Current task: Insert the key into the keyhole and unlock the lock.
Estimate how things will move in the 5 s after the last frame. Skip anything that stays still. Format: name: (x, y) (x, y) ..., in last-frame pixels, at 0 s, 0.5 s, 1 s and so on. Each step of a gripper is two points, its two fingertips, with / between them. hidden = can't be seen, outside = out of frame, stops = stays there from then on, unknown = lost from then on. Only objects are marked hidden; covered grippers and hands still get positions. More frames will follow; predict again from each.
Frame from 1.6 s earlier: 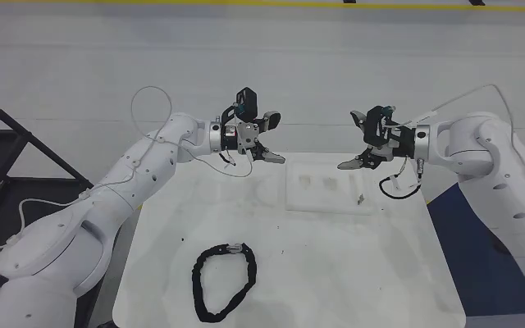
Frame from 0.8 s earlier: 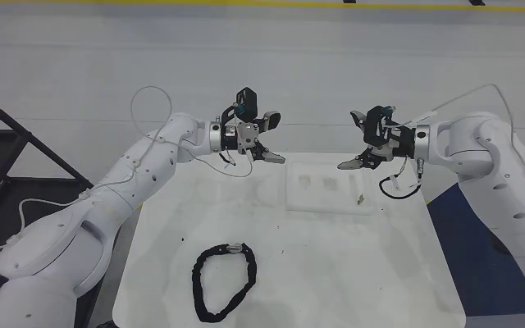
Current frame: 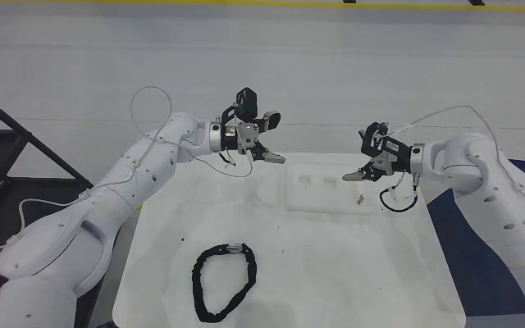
small metal key: (361, 199) (361, 199) (361, 199) (361, 199) (361, 199) (361, 199) (361, 199) (361, 199) (362, 191) (355, 183) (354, 180)
robot's right gripper: (343, 182)/(356, 137) (341, 195)/(361, 163) (337, 197)/(367, 190) (335, 192)/(369, 196) (334, 193)/(368, 196) (337, 200)/(367, 198) (349, 202)/(362, 201) (358, 200)/(359, 200) (361, 190)/(362, 190) (353, 181)/(354, 181) (356, 179)/(357, 179)

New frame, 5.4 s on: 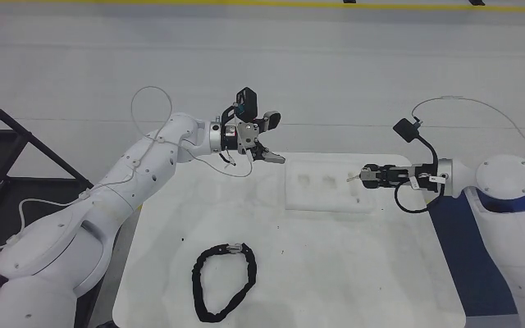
black chain lock: (224, 282) (224, 282) (224, 282) (224, 282) (224, 282) (224, 282) (224, 282) (224, 282) (225, 282) (232, 266) (262, 254)
robot's left gripper: (279, 117)/(284, 163) (271, 130)/(275, 176) (258, 170)/(261, 215) (245, 194)/(244, 239) (244, 200)/(241, 245) (242, 214)/(235, 261) (232, 225)/(226, 274) (234, 227)/(229, 270) (236, 249)/(236, 250) (253, 227)/(253, 229) (292, 218)/(292, 220)
robot's right gripper: (358, 176)/(358, 176) (358, 176)/(358, 176) (358, 176)/(358, 176) (358, 176)/(358, 176) (358, 176)/(358, 176) (358, 176)/(358, 176) (358, 176)/(358, 176) (358, 176)/(358, 176) (358, 176)/(358, 176) (358, 176)/(358, 176) (358, 203)/(358, 203)

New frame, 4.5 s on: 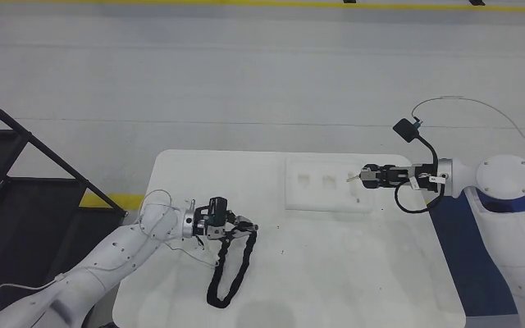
black chain lock: (232, 266) (262, 254) (291, 243) (321, 231) (324, 227) (327, 231) (334, 232) stops
small metal key: (356, 177) (358, 187) (360, 197) (363, 207) (360, 214) (360, 220) (361, 218) stops
robot's left gripper: (253, 227)/(253, 229) (292, 218)/(292, 220) (329, 212)/(328, 214) (339, 210)/(339, 212) (336, 206)/(336, 208) (345, 214)/(345, 216) (352, 214)/(352, 216) stops
robot's right gripper: (358, 176)/(358, 176) (358, 203)/(358, 203) (368, 206)/(368, 205) (365, 205)/(365, 205) (360, 213)/(360, 213) (362, 223)/(362, 223) (360, 217)/(361, 216) (365, 211)/(366, 210) (364, 212)/(365, 212) stops

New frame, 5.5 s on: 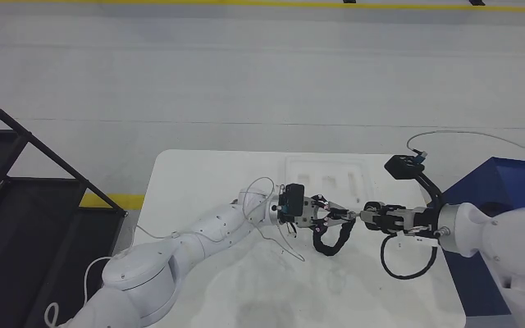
black chain lock: (334, 232) (333, 232) (332, 231) (333, 231) (333, 228) (328, 224) (319, 222) (300, 226) (292, 227) stops
small metal key: (359, 214) (357, 214) (353, 213) (353, 211) (354, 226) (359, 263) (371, 264) stops
robot's left gripper: (349, 214)/(349, 216) (349, 212)/(349, 214) (350, 213)/(350, 215) (353, 213)/(353, 215) (351, 209)/(351, 211) (343, 199)/(343, 200) (331, 199)/(331, 201) (312, 204)/(312, 206) (303, 206)/(302, 208) stops
robot's right gripper: (359, 215)/(360, 215) (354, 216)/(354, 216) (349, 215)/(350, 214) (349, 212)/(350, 212) (334, 211)/(370, 202) (348, 211)/(385, 190) (360, 235)/(394, 215) (357, 247)/(400, 250) (354, 261)/(395, 277) (356, 266)/(379, 276) (362, 262)/(380, 271)

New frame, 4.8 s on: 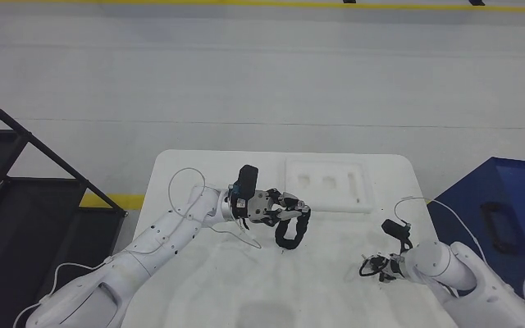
small metal key: (371, 264) (371, 264) (371, 264) (371, 264) (368, 256) (362, 230) (357, 202) (361, 197) stops
robot's right gripper: (360, 263)/(380, 272) (367, 263)/(381, 270) (370, 267)/(381, 272) (373, 268)/(378, 271) (370, 257)/(371, 257) (359, 231)/(359, 231) (358, 199)/(358, 199) (360, 192)/(361, 192) (361, 193)/(361, 193) (361, 195)/(361, 195) (362, 200)/(362, 200)

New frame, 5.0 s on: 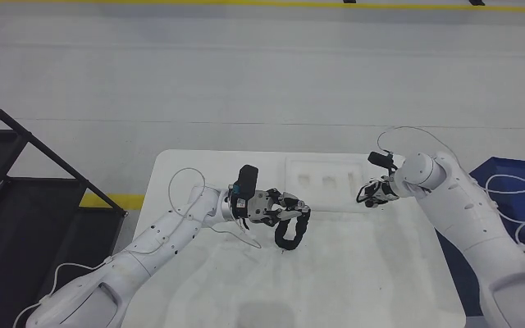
small metal key: (363, 198) (362, 198) (362, 198) (362, 198) (362, 198) (361, 196) (361, 194) (361, 191) (360, 199) (360, 206) (362, 210)
robot's right gripper: (362, 200)/(362, 200) (347, 192)/(374, 189) (348, 200)/(372, 188) (354, 210)/(372, 185) (360, 212)/(370, 186) (357, 206)/(363, 194) (358, 201)/(359, 201) (361, 192)/(361, 192) (355, 187)/(355, 187) (359, 208)/(359, 208) (362, 210)/(362, 210)

